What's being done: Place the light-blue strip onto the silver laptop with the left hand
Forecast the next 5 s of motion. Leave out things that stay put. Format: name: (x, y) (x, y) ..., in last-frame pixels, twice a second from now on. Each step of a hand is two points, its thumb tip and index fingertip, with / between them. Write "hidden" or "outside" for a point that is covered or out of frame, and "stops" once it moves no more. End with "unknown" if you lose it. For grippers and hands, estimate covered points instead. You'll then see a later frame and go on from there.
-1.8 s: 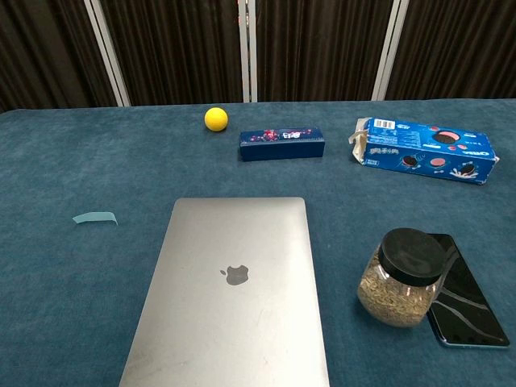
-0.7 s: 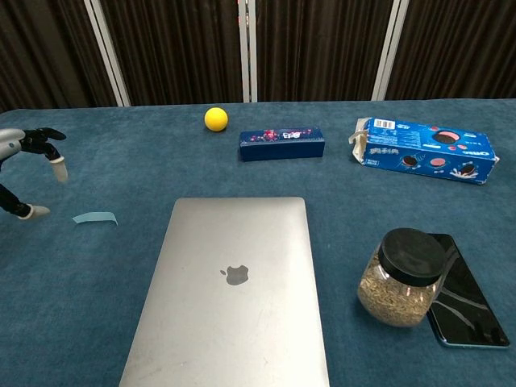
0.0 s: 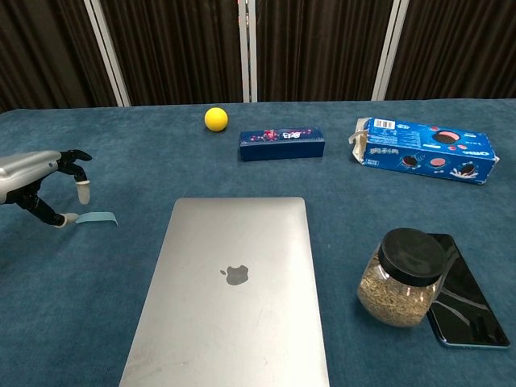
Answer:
light-blue paper strip: (97, 217) (95, 216) (101, 210) (140, 197) (194, 224) (220, 246) (224, 246) stops
left robot hand: (77, 217)/(85, 202) (81, 212)/(85, 204) (92, 203)/(93, 200) (132, 185)/(134, 183) (188, 207)/(193, 206) (211, 221)/(230, 204) (172, 183)/(234, 101) (49, 127)/(79, 27) outside outside outside
right robot hand: outside outside outside outside outside outside outside outside outside (362, 131)/(315, 160) (276, 184)/(248, 217)

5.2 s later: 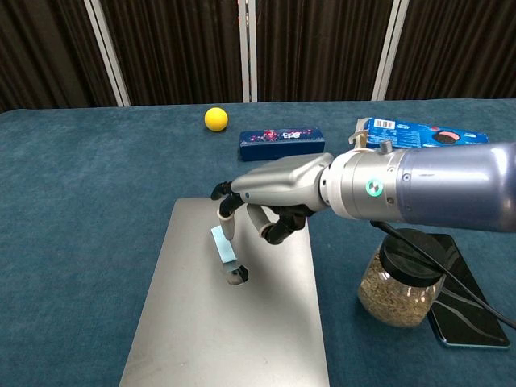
right robot hand: (251, 206)/(229, 238) (240, 228)/(223, 256) (243, 238)/(226, 264) (247, 239)/(230, 264) (243, 241)/(228, 265) (240, 232)/(225, 258) (249, 243)/(234, 267) (247, 231)/(232, 256) (252, 239)/(239, 262) (277, 182)/(253, 205) (317, 106)/(280, 128)

